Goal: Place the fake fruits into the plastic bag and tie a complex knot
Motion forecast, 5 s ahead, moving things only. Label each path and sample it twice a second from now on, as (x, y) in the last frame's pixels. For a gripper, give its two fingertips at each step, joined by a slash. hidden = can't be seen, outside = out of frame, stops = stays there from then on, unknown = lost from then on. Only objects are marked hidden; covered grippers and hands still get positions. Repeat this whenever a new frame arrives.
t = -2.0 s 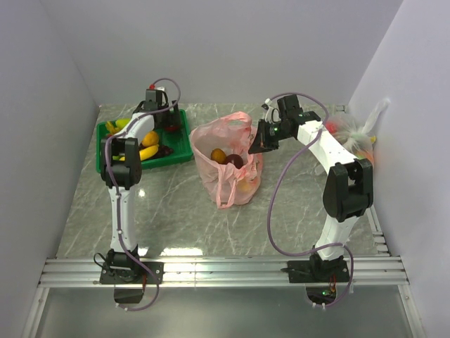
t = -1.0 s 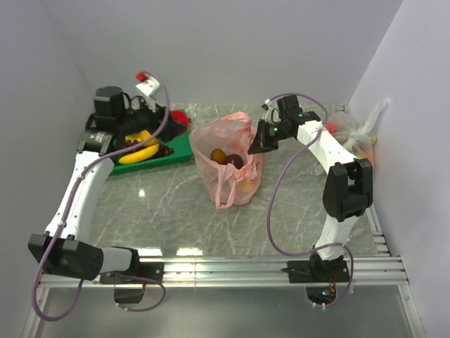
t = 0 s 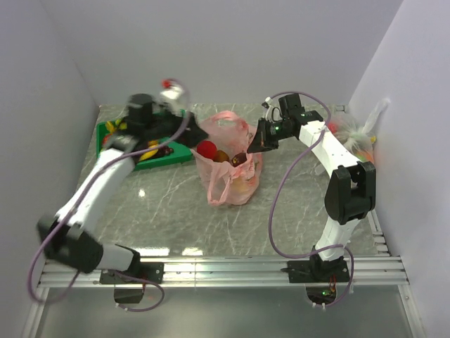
bunch of dark red grapes: (146, 149) (146, 149) (146, 149) (146, 149) (146, 149) (146, 149) (146, 149) (146, 149) (128, 135) (152, 134) (190, 145)
robot's left gripper: (190, 124)/(208, 134) (111, 134)/(128, 129) (115, 151)/(132, 142) (121, 149)/(134, 142) (123, 135)/(129, 133) (129, 145)/(135, 144) (131, 147)/(133, 147) (130, 142)/(130, 142) (123, 118)/(123, 118) (129, 99)/(129, 99) (177, 110)/(177, 110)

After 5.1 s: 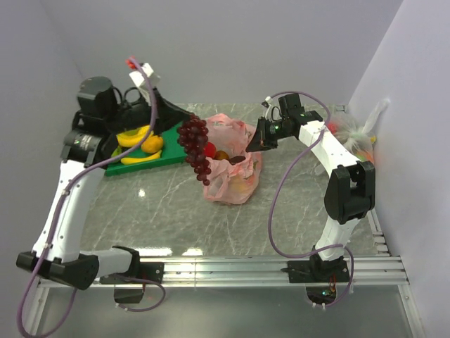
pink plastic bag: (226, 160) (226, 162) (225, 164) (225, 165) (226, 162) (226, 162) (226, 162) (227, 157) (224, 153) (225, 174) (226, 171)
red apple: (206, 150) (206, 153) (208, 154) (211, 154) (216, 155) (216, 155) (216, 155) (219, 154) hidden (227, 167) (226, 166)
bunch of dark red grapes: (195, 146) (215, 142) (223, 155) (227, 159) (223, 167) (223, 168) (223, 168) hidden hidden hidden hidden
robot's left gripper: (189, 113)/(189, 113) (217, 117)/(217, 117) (221, 142)/(221, 142) (225, 148)/(228, 155) (190, 136)/(201, 154) (170, 173)/(183, 189) (178, 187)/(190, 199) (178, 149)/(178, 149) (156, 119)/(156, 119) (164, 142)/(168, 146) (162, 152)/(174, 160)
robot's right gripper: (247, 151)/(247, 151) (245, 151)/(245, 151) (243, 158)/(243, 158) (243, 161)/(243, 161) (250, 141)/(262, 141) (229, 120)/(243, 109) (226, 129)/(235, 122) (258, 118)/(258, 118) (296, 117)/(296, 117) (281, 150)/(289, 148) (271, 137)/(283, 133)

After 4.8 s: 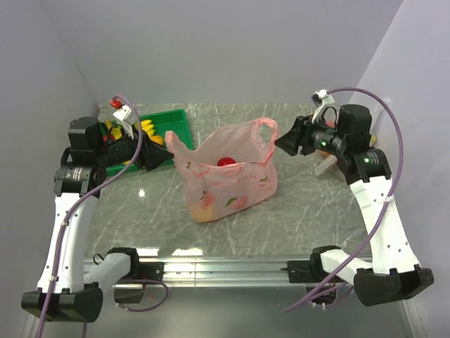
pink plastic bag: (226, 171) (226, 171) (226, 171) (226, 157) (223, 168) (223, 170) (225, 174) (226, 176) stops
robot's left gripper: (163, 147)/(173, 154) (164, 157)/(176, 164) (175, 139)/(181, 143) (169, 109)/(169, 109) (156, 131)/(156, 131) (145, 129)/(145, 129) (135, 131)/(149, 142) (184, 123)/(197, 153) (230, 123)/(236, 142) (231, 144)/(235, 155) (236, 154)/(236, 154)
robot's right gripper: (276, 141)/(287, 138) (265, 130)/(276, 128) (260, 129)/(261, 129) (281, 111)/(281, 111) (284, 134)/(284, 134) (295, 131)/(295, 131) (290, 141)/(290, 141) (287, 145)/(287, 145) (290, 147)/(290, 147) (290, 142)/(290, 142) (291, 134)/(291, 134)

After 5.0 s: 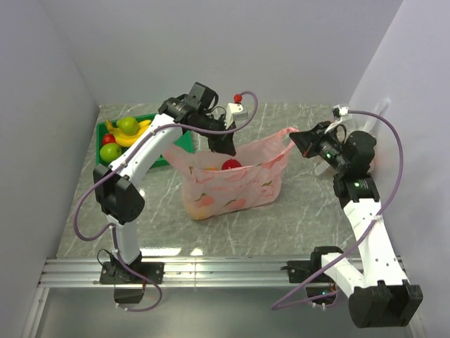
pink plastic bag: (229, 175) (234, 179) (234, 177) (231, 174) (228, 172) (225, 169) (231, 183) (234, 186) (235, 189) stops
robot's left gripper: (236, 154)/(236, 154) (237, 161)/(237, 161) (240, 161)/(243, 167) (246, 170)/(247, 171) (231, 162)/(231, 162) (229, 159)/(229, 159) (234, 175)/(234, 175) (241, 176)/(241, 176) (236, 182)/(236, 182) (234, 181)/(234, 181) (238, 181)/(238, 181)
robot's right gripper: (291, 133)/(291, 133) (289, 121)/(289, 121) (286, 119)/(286, 119) (284, 119)/(284, 119) (279, 138)/(296, 133) (280, 159)/(296, 151) (274, 187)/(288, 173) (256, 186)/(267, 171) (259, 168)/(259, 168) (256, 172)/(268, 171) (248, 172)/(259, 165)

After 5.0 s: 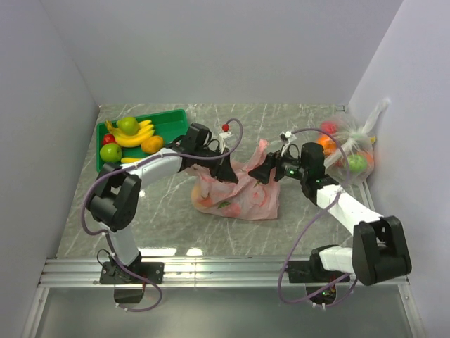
robot's left gripper: (238, 181)/(238, 181) (241, 189)/(241, 189) (239, 190)/(239, 190) (236, 183)/(240, 192) (185, 169)/(198, 188) (181, 190)/(196, 192) (193, 175)/(209, 173) (206, 165)/(213, 165) (208, 171)/(208, 171) (201, 175)/(201, 175) (202, 181)/(202, 181)
robot's right gripper: (249, 172)/(260, 165) (253, 168)/(253, 168) (245, 171)/(254, 173) (248, 171)/(248, 171) (248, 173)/(248, 173) (245, 175)/(245, 175) (239, 180)/(239, 180) (239, 182)/(239, 182) (244, 174)/(244, 174) (252, 177)/(252, 177) (251, 178)/(251, 178)

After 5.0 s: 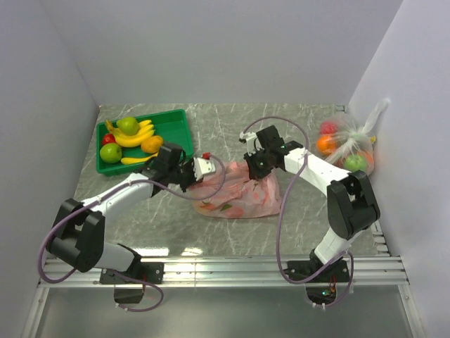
robot's left gripper: (202, 181)/(202, 181) (226, 180)/(225, 180) (223, 174)/(222, 184) (218, 169)/(218, 186) (202, 158)/(206, 181) (188, 160)/(196, 181) (187, 131)/(199, 153) (222, 139)/(229, 164) (232, 159)/(232, 159) (234, 154)/(234, 154) (238, 154)/(238, 154)
robot's right gripper: (251, 178)/(251, 178) (239, 168)/(239, 168) (242, 171)/(250, 167) (257, 172)/(262, 160) (253, 161)/(253, 161) (251, 161)/(251, 161) (251, 165)/(251, 165) (247, 164)/(247, 164) (242, 169)/(247, 162) (240, 162)/(252, 156) (230, 158)/(244, 153)

